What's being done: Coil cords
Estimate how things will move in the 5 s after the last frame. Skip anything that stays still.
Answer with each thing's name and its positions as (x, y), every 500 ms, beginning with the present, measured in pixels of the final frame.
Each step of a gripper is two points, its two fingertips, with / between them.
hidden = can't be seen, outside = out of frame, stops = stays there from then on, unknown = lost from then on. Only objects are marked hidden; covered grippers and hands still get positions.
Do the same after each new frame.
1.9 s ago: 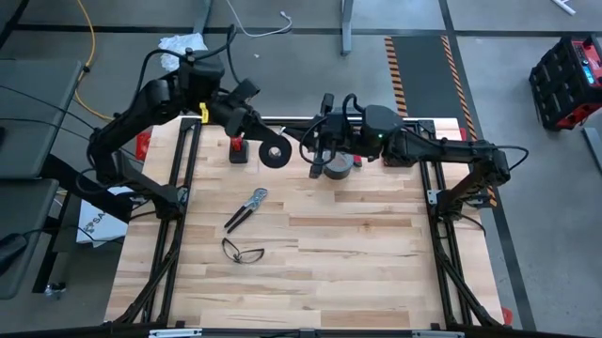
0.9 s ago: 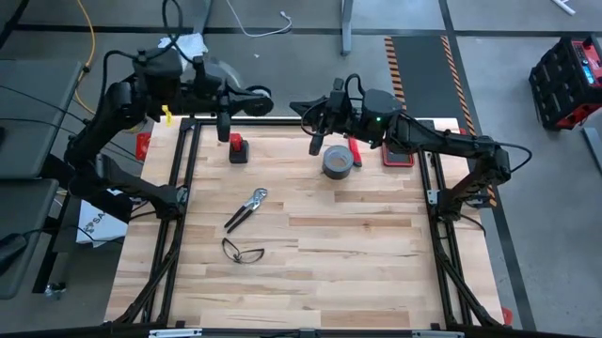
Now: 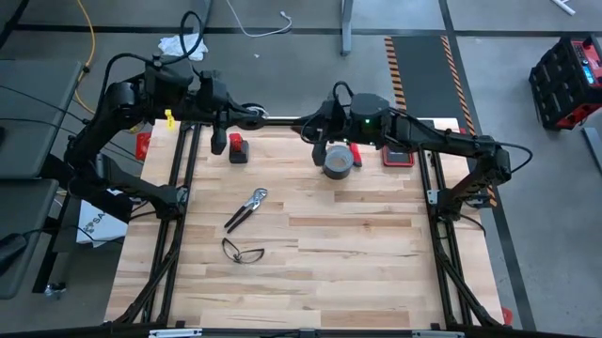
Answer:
black cord spool: (250, 116) (257, 106) (256, 105) (255, 103) (254, 102) (254, 101) (253, 99) (253, 100) (253, 100) (258, 102) (273, 99)
white cord: (264, 113) (296, 117) (293, 116) (289, 114) (286, 113) (286, 112) (287, 111) (288, 113) (288, 113) (290, 111) (292, 121)
robot's left gripper: (253, 116)/(253, 116) (255, 102)/(255, 102) (254, 97)/(254, 97) (254, 94)/(254, 94) (252, 96)/(252, 96) (252, 94)/(252, 94) (251, 92)/(251, 92) (251, 93)/(251, 93) (251, 94)/(251, 94) (256, 95)/(256, 95) (271, 80)/(271, 80)
robot's right gripper: (292, 127)/(294, 122) (289, 133)/(292, 124) (289, 141)/(292, 132) (289, 137)/(292, 128) (290, 133)/(293, 125) (292, 130)/(296, 123) (292, 132)/(295, 125) (292, 129)/(294, 123) (292, 128)/(294, 123) (293, 126)/(293, 126) (287, 139)/(287, 139)

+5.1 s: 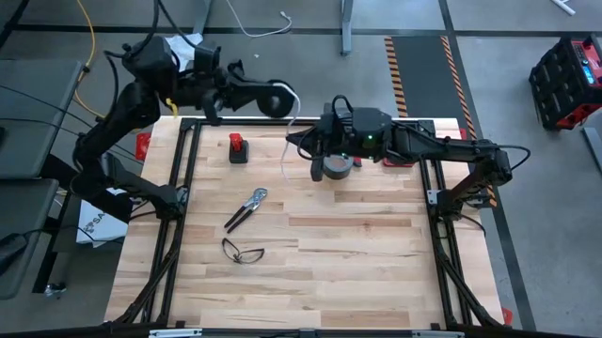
black cord spool: (276, 99) (279, 82) (307, 104) (304, 128) (293, 139) (273, 155) (262, 152) (260, 142) (255, 127) (242, 101) (239, 96)
white cord: (293, 123) (286, 127) (272, 146) (271, 138) (274, 132) (269, 126) (259, 126) (263, 125) (266, 120) (265, 104) (276, 106)
robot's left gripper: (271, 87)/(271, 87) (273, 69)/(273, 69) (302, 89)/(302, 89) (303, 110)/(303, 110) (298, 122)/(298, 122) (276, 148)/(276, 148) (265, 136)/(265, 136) (262, 140)/(262, 140) (261, 118)/(261, 118) (239, 89)/(239, 89) (237, 87)/(237, 87)
robot's right gripper: (287, 138)/(287, 138) (282, 136)/(282, 136) (273, 140)/(273, 140) (274, 130)/(274, 130) (275, 125)/(275, 125) (277, 119)/(277, 119) (281, 113)/(281, 113) (286, 118)/(286, 118) (296, 141)/(298, 134) (290, 138)/(294, 128) (284, 138)/(287, 129)

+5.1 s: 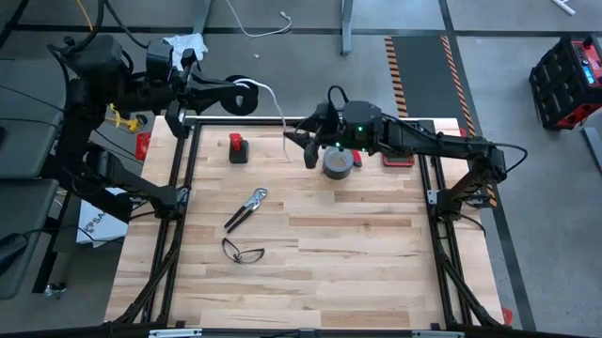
black cord spool: (239, 96) (239, 91) (241, 90) (243, 88) (245, 86) (246, 87) (246, 87) (260, 91) (283, 96) (302, 100) (304, 102)
white cord: (278, 107) (278, 107) (280, 105) (282, 102) (284, 100) (284, 101) (284, 101) (282, 110) (280, 125) (277, 138) (277, 139)
robot's left gripper: (236, 87)/(236, 87) (235, 83)/(235, 83) (235, 83)/(235, 83) (237, 84)/(237, 84) (242, 80)/(242, 80) (242, 80)/(242, 80) (242, 80)/(242, 80) (252, 75)/(252, 75) (275, 69)/(275, 69) (301, 92)/(301, 92) (301, 92)/(301, 92)
robot's right gripper: (284, 135)/(288, 126) (284, 140)/(287, 131) (285, 136)/(288, 127) (290, 126)/(292, 120) (288, 132)/(290, 126) (288, 130)/(289, 125) (288, 127)/(289, 125) (286, 134)/(286, 134) (277, 148)/(277, 148) (268, 157)/(268, 157) (267, 150)/(267, 150)

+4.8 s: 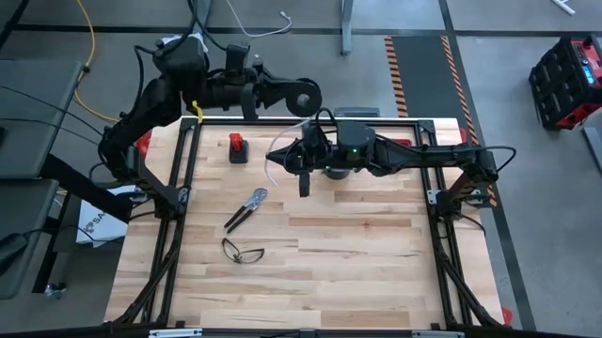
black cord spool: (303, 98) (307, 109) (315, 119) (294, 125) (274, 125) (254, 107) (266, 118) (260, 119) (256, 121) (257, 128) (258, 130)
white cord: (276, 140) (279, 137) (275, 146) (277, 132) (277, 121) (271, 113) (278, 102) (277, 109) (277, 118) (279, 130) (285, 138)
robot's left gripper: (301, 83)/(301, 83) (305, 97)/(305, 97) (317, 112)/(317, 112) (292, 117)/(292, 117) (275, 120)/(275, 120) (244, 92)/(244, 92) (259, 109)/(259, 109) (250, 94)/(250, 94) (251, 114)/(251, 114) (252, 126)/(252, 126) (252, 123)/(252, 123)
robot's right gripper: (267, 156)/(267, 156) (267, 150)/(267, 150) (267, 150)/(267, 150) (265, 153)/(265, 153) (264, 156)/(264, 156) (265, 157)/(265, 157) (270, 142)/(270, 142) (275, 146)/(275, 146) (280, 147)/(280, 144) (286, 146)/(291, 133) (288, 142)/(293, 131)

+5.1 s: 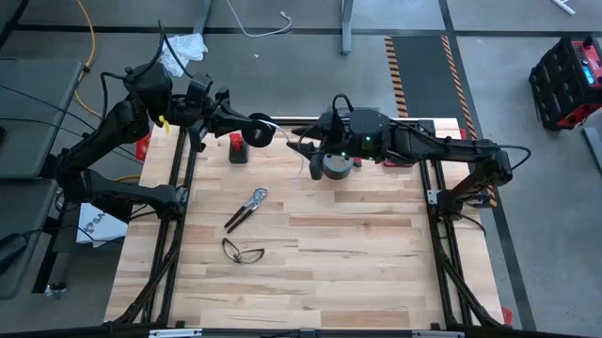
black cord spool: (258, 130) (258, 129) (258, 129) (258, 120) (267, 99) (299, 86) (316, 99) (311, 120) (296, 137) (290, 148) (289, 156)
white cord: (287, 139) (284, 137) (287, 138) (294, 134) (298, 128) (304, 129) (294, 141) (285, 143) (275, 151) (276, 150) (283, 145)
robot's left gripper: (252, 123)/(252, 123) (252, 121)/(252, 121) (252, 121)/(252, 121) (254, 113)/(254, 113) (255, 90)/(255, 90) (290, 75)/(290, 75) (308, 88)/(308, 88) (306, 107)/(306, 107) (293, 125)/(293, 125) (283, 143)/(283, 143) (284, 147)/(284, 147)
robot's right gripper: (287, 144)/(292, 133) (287, 155)/(291, 145) (289, 149)/(290, 147) (299, 147)/(299, 147) (303, 146)/(303, 146) (297, 139)/(297, 139) (294, 131)/(294, 131) (291, 126)/(291, 126) stops

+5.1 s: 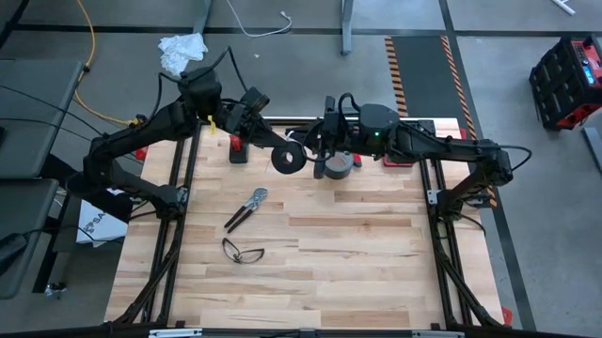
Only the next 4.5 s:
black cord spool: (289, 157) (298, 165) (287, 153) (283, 137) (279, 121) (274, 105) (266, 90) (258, 85) stops
white cord: (284, 145) (286, 143) (293, 130) (292, 126) (292, 122) (290, 113) (288, 98) (282, 88) (285, 93) (287, 96)
robot's left gripper: (286, 148)/(286, 148) (301, 159)/(301, 159) (285, 146)/(285, 146) (278, 125)/(278, 125) (267, 102)/(267, 102) (265, 91)/(265, 91) (260, 84)/(260, 84) (248, 82)/(248, 82) stops
robot's right gripper: (288, 128)/(288, 128) (287, 129)/(287, 129) (293, 118)/(293, 118) (295, 118)/(295, 118) (295, 115)/(295, 115) (295, 115)/(296, 113) (295, 119)/(296, 115) (296, 125)/(298, 121) (294, 142)/(298, 132) (298, 132)/(305, 121)

